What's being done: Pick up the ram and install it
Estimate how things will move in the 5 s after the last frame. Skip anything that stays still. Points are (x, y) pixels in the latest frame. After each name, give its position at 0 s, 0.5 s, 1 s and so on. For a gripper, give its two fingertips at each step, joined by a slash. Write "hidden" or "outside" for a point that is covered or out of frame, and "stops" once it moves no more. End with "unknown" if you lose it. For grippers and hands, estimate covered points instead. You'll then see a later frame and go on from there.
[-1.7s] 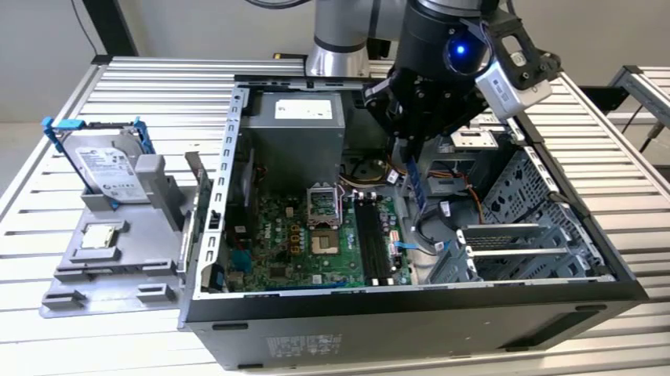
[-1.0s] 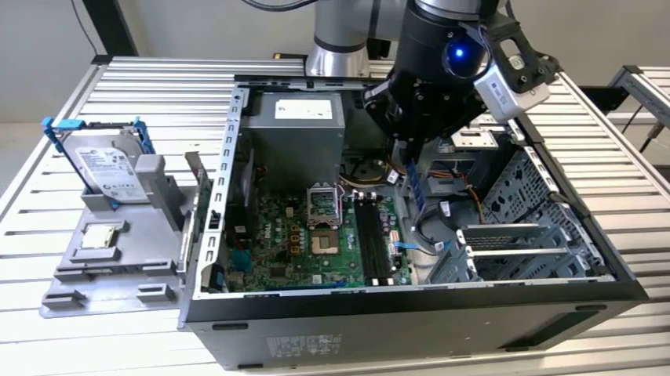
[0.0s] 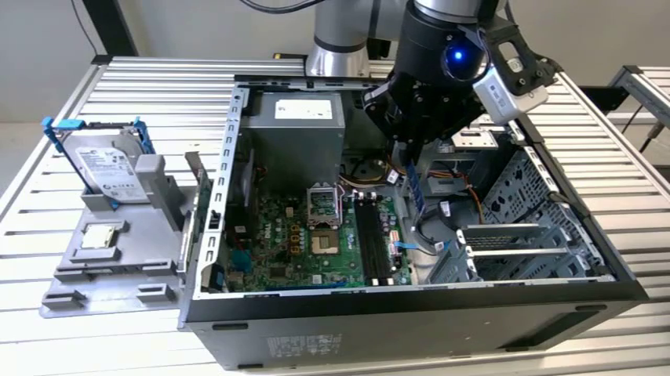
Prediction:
blue RAM stick: (414, 182) (413, 183) (412, 185) (411, 187) (411, 188) (410, 190) (410, 191) (409, 192) (408, 195) (407, 198) (406, 201)
gripper: (407, 160)/(407, 160) (406, 161)/(406, 161) (406, 163)/(406, 163) (405, 165)/(405, 165) (405, 165)/(405, 165) (405, 165)/(405, 165) (404, 167)/(404, 167) (404, 169)/(404, 169) (403, 171)/(403, 171) stops

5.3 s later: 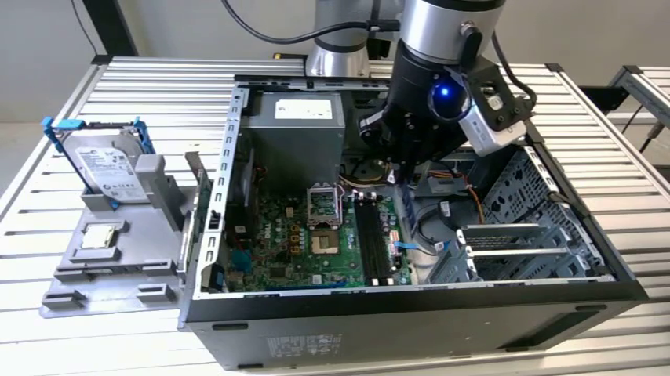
blue RAM stick: (405, 203) (404, 206) (404, 209) (403, 211) (402, 215) (401, 218) (401, 220) stops
gripper: (401, 178)/(401, 178) (400, 181)/(400, 181) (399, 185)/(399, 185) (398, 187)/(398, 187) (397, 192)/(397, 192) (396, 194)/(396, 194) (395, 197)/(395, 197) stops

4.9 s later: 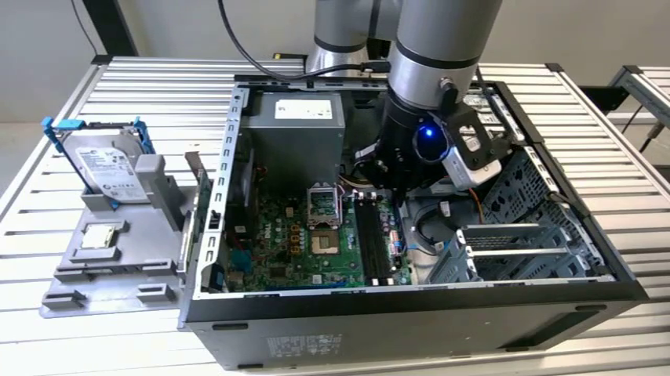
blue RAM stick: (398, 223) (397, 225) (396, 227) (395, 229) (394, 229) (391, 230) (388, 232) stops
gripper: (394, 201)/(394, 201) (392, 205)/(392, 205) (391, 208)/(391, 208) (390, 210)/(390, 210) (389, 210)/(389, 210) (387, 213)/(387, 213) (384, 215)/(384, 215) stops

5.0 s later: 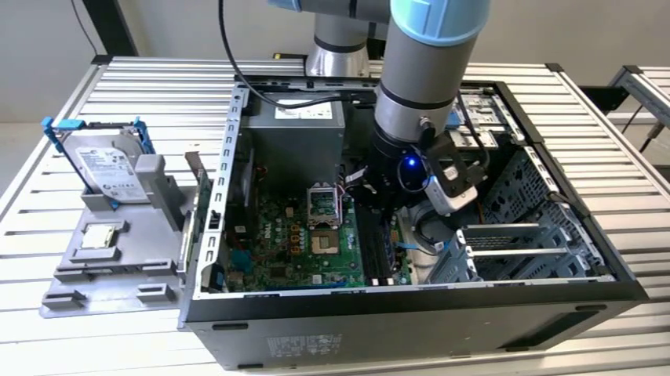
gripper: (383, 219)/(383, 219) (382, 219)/(382, 219) (381, 220)/(381, 220) (381, 221)/(381, 221) (381, 221)/(381, 221) (380, 221)/(380, 221) (380, 223)/(380, 223) (379, 224)/(379, 224) (408, 218)/(352, 220) (409, 217)/(352, 219) (412, 209)/(353, 210)

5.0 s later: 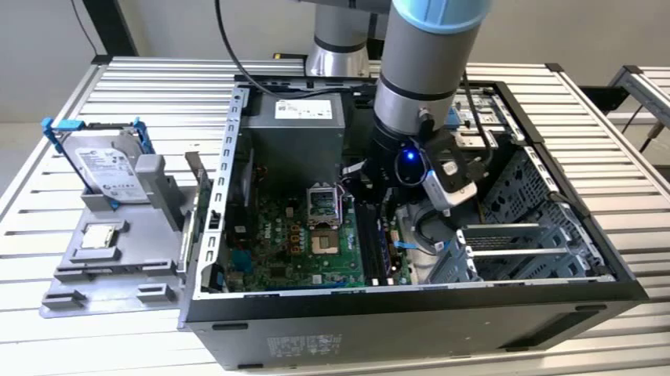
gripper: (412, 209)/(353, 210) (416, 201)/(355, 202) (387, 207)/(382, 207) stops

